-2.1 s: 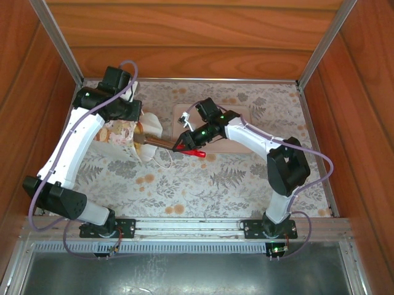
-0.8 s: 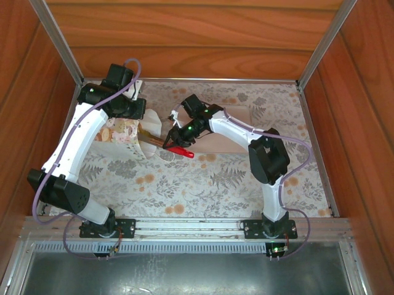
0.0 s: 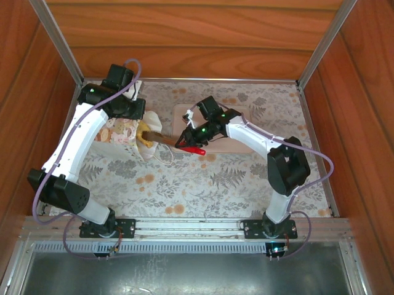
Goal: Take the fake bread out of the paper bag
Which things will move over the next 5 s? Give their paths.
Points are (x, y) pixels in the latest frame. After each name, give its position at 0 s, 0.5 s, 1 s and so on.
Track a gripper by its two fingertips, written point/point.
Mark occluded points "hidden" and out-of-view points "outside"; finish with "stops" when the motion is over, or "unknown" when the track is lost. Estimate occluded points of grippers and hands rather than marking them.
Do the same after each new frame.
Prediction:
red-handled tongs: (173, 143) (179, 143) (197, 145) (218, 147) (227, 147) (230, 144) (242, 137) (242, 138) (234, 145) (236, 142) (237, 139)
striped croissant: (144, 134) (149, 132) (171, 131) (199, 131) (212, 132) (211, 134) (229, 129) (239, 125) hidden hidden (229, 133)
robot's right gripper: (176, 147)/(180, 148) (184, 147)/(188, 147) (197, 151)/(202, 151) (227, 153)/(233, 153) (227, 148)/(236, 149) (228, 148)/(236, 150) (236, 143)/(243, 145) (242, 144)/(250, 141) (225, 153)/(235, 149) (234, 144)/(245, 143) (230, 146)/(240, 146)

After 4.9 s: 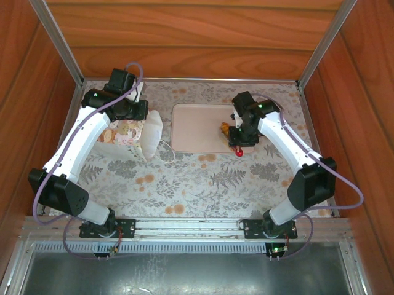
red-handled tongs: (238, 139) (236, 141) (243, 129) (244, 122) (245, 122) (246, 122) (247, 122) (220, 146) (217, 156) stops
striped croissant: (229, 133) (229, 133) (235, 128) (239, 122) (240, 121) stops
robot's right gripper: (230, 145)/(240, 145) (231, 148)/(238, 147) (238, 135)/(246, 136) (241, 128)/(248, 129) (242, 127)/(250, 128) (242, 125)/(253, 127) (246, 124)/(256, 126) (222, 149)/(230, 149) (216, 166)/(224, 165) (213, 171)/(226, 169) (211, 169)/(225, 167)

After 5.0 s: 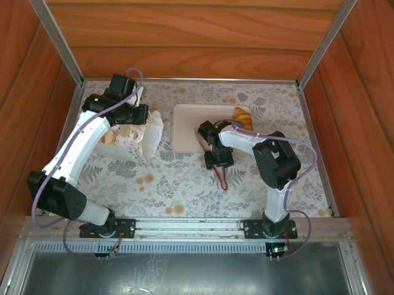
red-handled tongs: (217, 157) (217, 156) (217, 155) (219, 150) (217, 143) (207, 140) (195, 135) (179, 146) (167, 146) (159, 142) (155, 143)
robot's left gripper: (145, 116)/(145, 116) (145, 116)/(145, 116) (145, 116)/(145, 116) (145, 116)/(145, 116) (145, 116)/(145, 116) (145, 116)/(145, 116) (142, 114)/(142, 114) (135, 112)/(135, 112) stops
robot's right gripper: (211, 169)/(225, 167) (213, 171)/(227, 168) (210, 163)/(224, 161) (214, 158)/(225, 157) (213, 148)/(224, 147) (208, 145)/(218, 144) (193, 141)/(201, 141) (177, 154)/(183, 154) (168, 153)/(174, 153) (159, 147)/(166, 147) (155, 150)/(164, 147)

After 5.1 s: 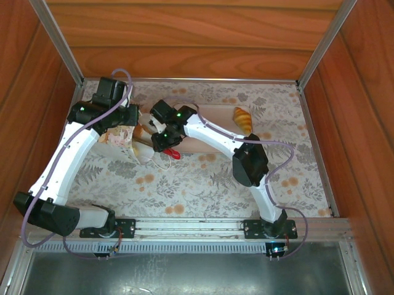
red-handled tongs: (154, 143) (154, 144) (158, 144) (168, 148) (190, 152) (215, 156) (241, 159) (250, 160) (253, 162) (253, 159) (254, 159)
round brown bun: (133, 132) (134, 132) (137, 132) (144, 136) (169, 137) (198, 138) (228, 139) (240, 141) stops
pale bread slice: (128, 149) (128, 149) (128, 148) (132, 148) (135, 148) (137, 148) stops
robot's left gripper: (133, 114)/(133, 114) (133, 114)/(133, 114) (133, 114)/(133, 114) (136, 114)/(136, 114) (139, 114)/(139, 114) stops
robot's right gripper: (155, 150)/(164, 146) (156, 149)/(162, 147) (160, 149)/(165, 148) (167, 154)/(172, 154) (179, 155)/(184, 154) (201, 159)/(206, 159) (237, 163)/(242, 165) (246, 163)/(253, 167) (249, 165)/(256, 169) (249, 162)/(257, 166) (250, 162)/(258, 166)

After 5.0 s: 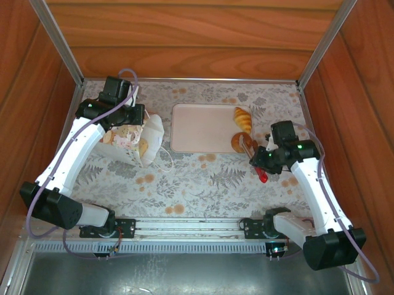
red-handled tongs: (254, 159) (238, 153) (213, 151) (180, 153) (161, 149) (157, 151) (163, 150) (166, 150) (160, 146) (182, 145) (204, 144)
pale bread slice: (140, 147) (140, 147) (140, 147) (139, 147) (138, 147) (136, 147) (140, 147) (141, 149) (142, 149) (162, 142) (183, 134)
robot's right gripper: (250, 162)/(258, 166) (242, 154)/(249, 158) (209, 159)/(216, 160) (177, 159)/(184, 158) (163, 154)/(171, 153) (159, 157)/(166, 158) (166, 157)/(171, 157) (168, 156)/(176, 156) (163, 152)/(172, 153) (167, 152)/(171, 153) (193, 156)/(197, 156)

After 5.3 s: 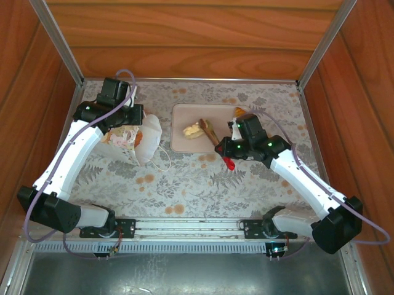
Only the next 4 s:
red-handled tongs: (217, 144) (222, 152) (227, 160) (227, 163) (219, 156) (212, 150) (214, 150) (221, 146) (224, 146)
pale bread slice: (196, 130) (201, 134) (205, 138) (208, 141) (206, 141) (205, 142) (207, 142) (216, 141) (218, 140)
robot's right gripper: (215, 150)/(219, 150) (220, 155)/(225, 156) (226, 167)/(232, 168) (229, 173)/(237, 173) (226, 160)/(236, 161) (211, 154)/(223, 151) (212, 155)/(220, 151) (221, 150)/(227, 146) (223, 151)/(229, 147)

